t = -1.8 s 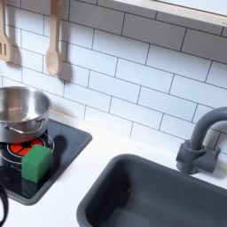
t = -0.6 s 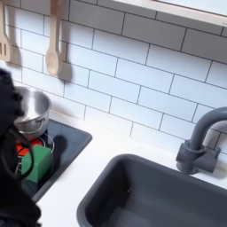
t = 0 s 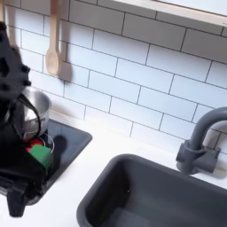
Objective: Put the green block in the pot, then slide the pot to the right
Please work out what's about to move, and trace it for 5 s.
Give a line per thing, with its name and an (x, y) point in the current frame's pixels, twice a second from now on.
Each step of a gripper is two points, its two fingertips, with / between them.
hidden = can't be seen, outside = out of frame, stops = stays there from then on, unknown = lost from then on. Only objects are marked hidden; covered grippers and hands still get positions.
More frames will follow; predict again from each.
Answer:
black robot gripper: (0, 199)/(16, 216) (0, 174)/(23, 189) (0, 157)/(33, 171) (7, 150)/(41, 164) (14, 143)/(50, 156) (19, 145)/(54, 159) (21, 153)/(56, 167) (20, 158)/(53, 171) (19, 164)/(51, 176) (18, 169)/(49, 180) (16, 170)/(44, 180)

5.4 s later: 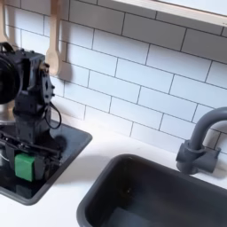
green block: (29, 163) (19, 147) (13, 124) (8, 102) (5, 95) (3, 92) (3, 96) (7, 110) (9, 114) (10, 117) (17, 125)
stainless steel pot: (16, 114) (16, 114) (16, 114) (16, 114) (16, 114) (16, 114) (16, 114) (16, 114) (16, 115) (18, 118) (24, 124)
black robot gripper: (13, 170)/(39, 179) (4, 154)/(30, 163) (2, 131)/(25, 139) (0, 109)/(20, 115) (0, 102)/(17, 108) (0, 98)/(14, 105) (0, 98)/(14, 105) (0, 101)/(18, 110) (0, 110)/(26, 122) (1, 116)/(29, 128) (7, 126)/(37, 138)

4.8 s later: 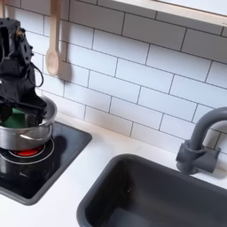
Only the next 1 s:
green block: (12, 121) (21, 129) (27, 135)
stainless steel pot: (21, 121) (28, 128) (34, 135)
black robot gripper: (4, 121)/(32, 132) (11, 129)/(40, 141) (18, 134)/(48, 146)

